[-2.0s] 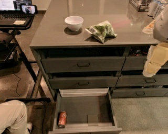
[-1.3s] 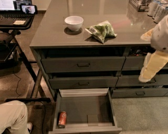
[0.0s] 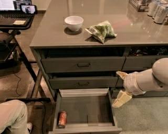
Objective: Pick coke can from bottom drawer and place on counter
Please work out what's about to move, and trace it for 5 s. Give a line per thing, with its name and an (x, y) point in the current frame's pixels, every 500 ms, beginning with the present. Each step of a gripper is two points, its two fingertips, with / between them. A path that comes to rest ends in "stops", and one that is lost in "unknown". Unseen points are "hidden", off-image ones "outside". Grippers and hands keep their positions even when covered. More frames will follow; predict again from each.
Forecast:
robot gripper with tan fingers: (117, 72)/(113, 106) (117, 74)/(113, 107) (115, 79)/(109, 109) (108, 83)/(104, 111) (102, 87)/(99, 114) (101, 89)/(98, 115) (95, 92)/(91, 118) (85, 97)/(81, 121) (75, 99)/(72, 123) (74, 99)/(70, 122) (72, 99)/(68, 121)

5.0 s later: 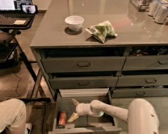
red coke can: (62, 120) (62, 120) (62, 120) (62, 120) (62, 120) (62, 119) (62, 119) (63, 118) (67, 116) (71, 115) (76, 114)
robot gripper with tan fingers: (72, 99)/(68, 121) (70, 101)/(66, 123) (67, 104)/(62, 125) (65, 105)/(61, 127) (65, 107)/(60, 128) (64, 109)/(60, 128) (63, 111)/(60, 126) (64, 110)/(61, 126) (67, 108)/(66, 125) (72, 106)/(72, 124) (76, 104)/(77, 124)

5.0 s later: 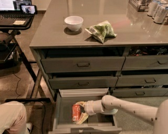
red coke can: (76, 114) (77, 111) (77, 105) (75, 104) (68, 100) (66, 85) (68, 65) (72, 55) (72, 49) (70, 40) (66, 35)
robot gripper with tan fingers: (76, 104)/(77, 124) (77, 100)/(78, 121) (77, 94)/(78, 117) (75, 93)/(75, 116) (69, 88)/(68, 113) (68, 72)/(68, 98) (70, 52)/(69, 79) (74, 42)/(72, 69) (75, 36)/(73, 63) (74, 28)/(69, 53) (71, 25)/(63, 46)

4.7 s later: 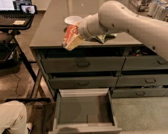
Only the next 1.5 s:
red coke can: (70, 36) (65, 34) (62, 32) (64, 33)
robot gripper with tan fingers: (73, 26)/(67, 49) (69, 24)/(61, 45) (67, 24)/(58, 42) (69, 25)/(59, 42)

